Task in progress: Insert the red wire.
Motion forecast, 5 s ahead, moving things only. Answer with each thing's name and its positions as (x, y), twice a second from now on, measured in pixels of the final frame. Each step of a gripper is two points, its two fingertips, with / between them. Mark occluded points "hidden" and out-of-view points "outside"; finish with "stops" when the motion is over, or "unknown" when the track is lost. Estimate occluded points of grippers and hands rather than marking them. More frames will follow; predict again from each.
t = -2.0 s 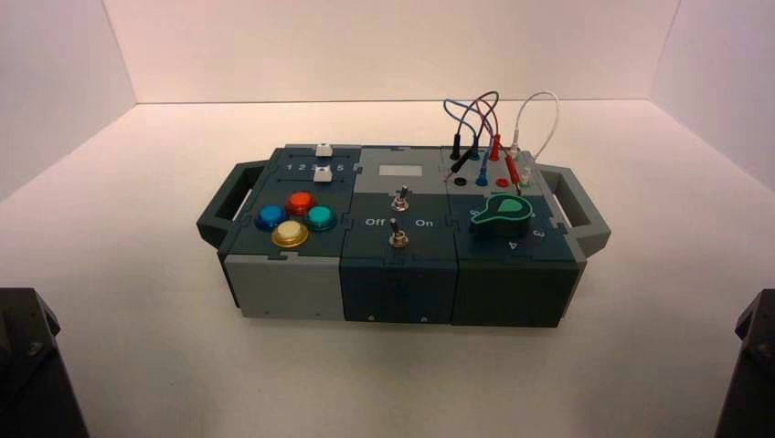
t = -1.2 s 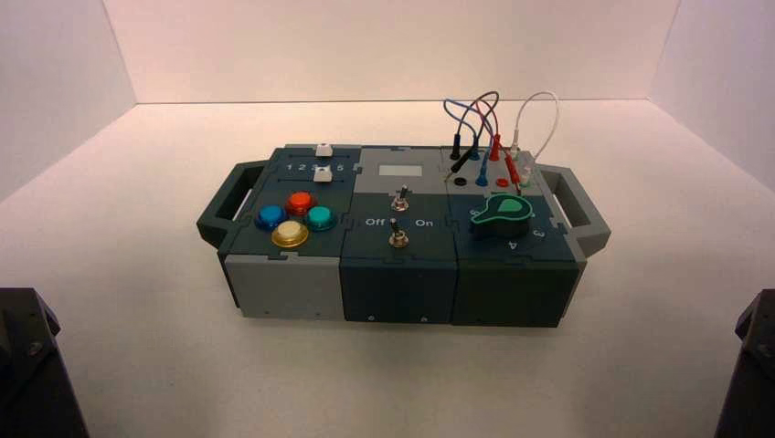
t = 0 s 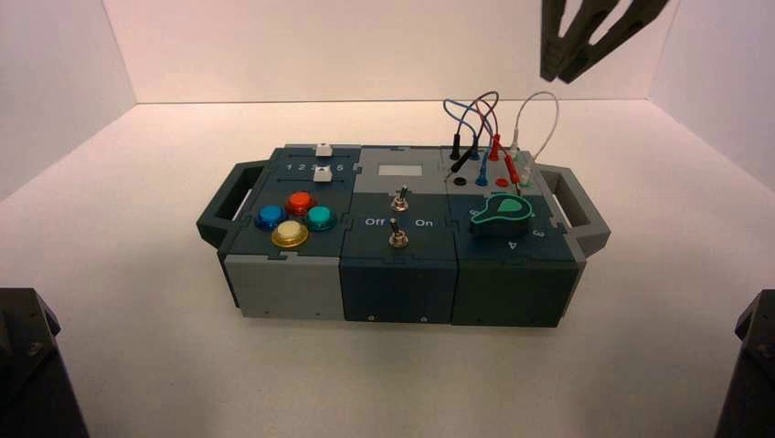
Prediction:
red wire plug: (512, 171) (512, 171) (512, 171) (512, 171) (512, 171) (512, 171) (511, 170) (508, 164) (509, 146) (510, 153) (506, 154)
robot's right gripper: (549, 60)/(599, 67) (513, 111)/(568, 107) (495, 126)/(557, 115) (487, 149)/(545, 135) (486, 163)/(542, 145) (482, 171)/(537, 152) (483, 176)/(534, 158) (505, 170)/(516, 166) (506, 139)/(517, 136) (507, 149)/(518, 145) (503, 148)/(515, 144)

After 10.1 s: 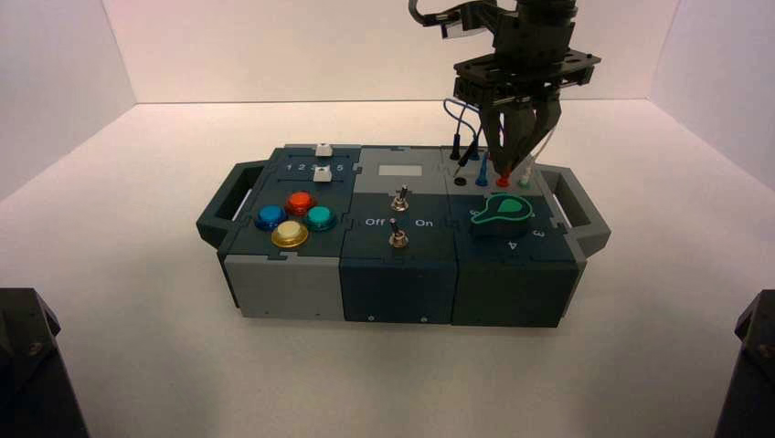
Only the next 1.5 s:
robot's right gripper: (503, 167)/(515, 163) (502, 171)/(513, 166) (500, 174)/(511, 170) (483, 185)/(526, 169)

